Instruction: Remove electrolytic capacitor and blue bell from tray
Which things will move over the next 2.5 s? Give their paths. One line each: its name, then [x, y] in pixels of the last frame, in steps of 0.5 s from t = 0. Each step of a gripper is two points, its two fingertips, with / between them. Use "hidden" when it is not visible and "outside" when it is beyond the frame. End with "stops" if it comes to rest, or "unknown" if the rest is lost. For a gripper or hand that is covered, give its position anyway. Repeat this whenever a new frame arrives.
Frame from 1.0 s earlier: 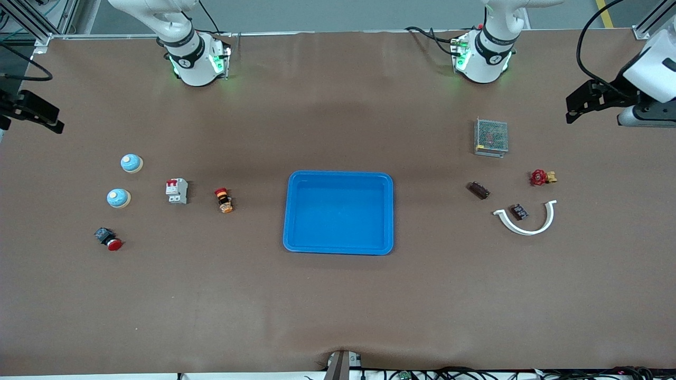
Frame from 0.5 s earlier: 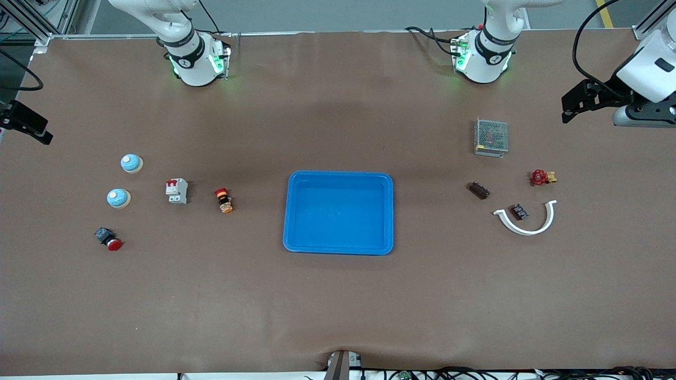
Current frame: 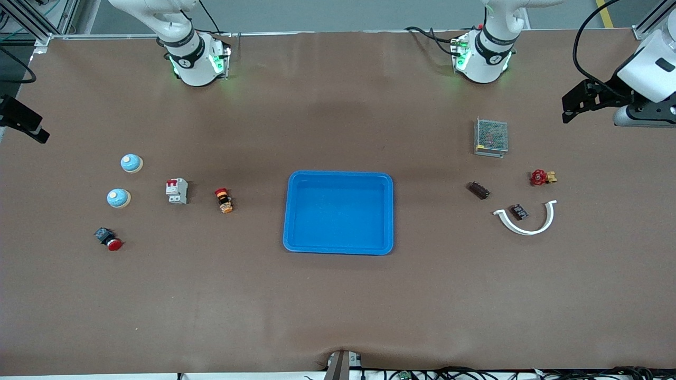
robot's right gripper: outside/[46, 140] outside/[43, 139] [12, 129]/[56, 134] [30, 130]/[71, 132] stops

